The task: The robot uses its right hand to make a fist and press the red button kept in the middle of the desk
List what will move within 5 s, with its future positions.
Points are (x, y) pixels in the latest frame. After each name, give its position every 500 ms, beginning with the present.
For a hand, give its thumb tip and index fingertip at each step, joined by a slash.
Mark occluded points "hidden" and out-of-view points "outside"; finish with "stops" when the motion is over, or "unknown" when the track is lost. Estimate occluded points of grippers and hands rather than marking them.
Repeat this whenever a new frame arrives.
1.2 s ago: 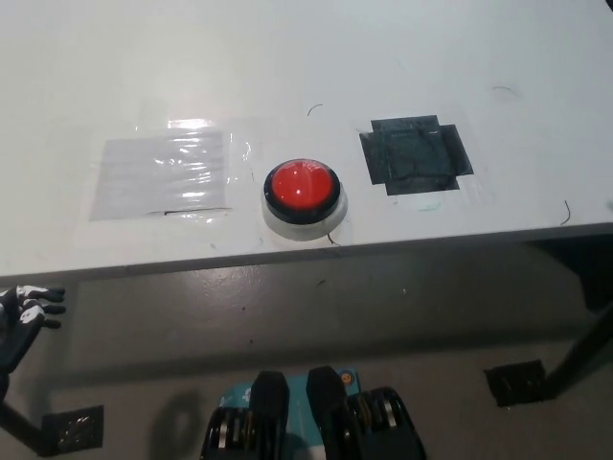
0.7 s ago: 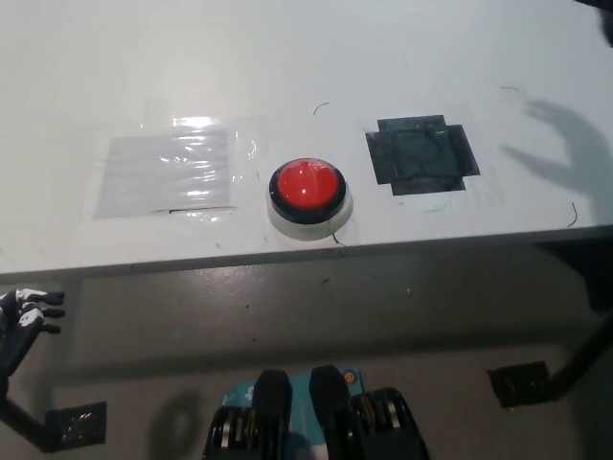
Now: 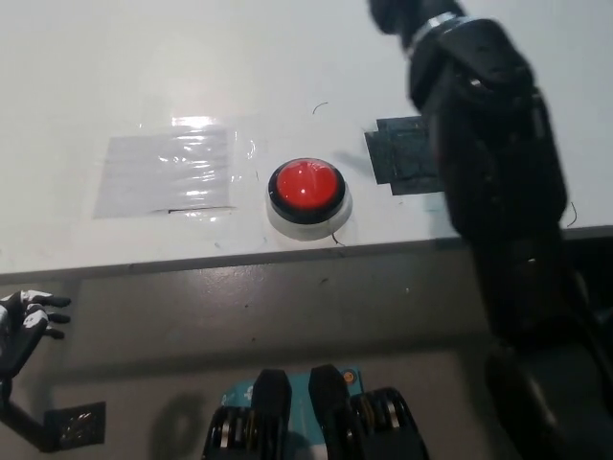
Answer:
left robot hand: (69, 319)/(70, 301) (74, 310)/(74, 292) (77, 304)/(78, 287) (77, 293)/(78, 277) (76, 279)/(77, 261) (75, 286)/(75, 267) (73, 297)/(73, 279) (70, 304)/(70, 286) (66, 306)/(66, 288) (63, 303)/(64, 284) (64, 298)/(64, 283)
right robot hand: outside (193, 56)/(216, 15) (227, 136)/(252, 118) (249, 157)/(273, 140) (255, 156)/(273, 130) (255, 146)/(272, 123) (280, 48)/(301, 25) (423, 5)/(445, 3) (554, 27)/(579, 14) outside outside

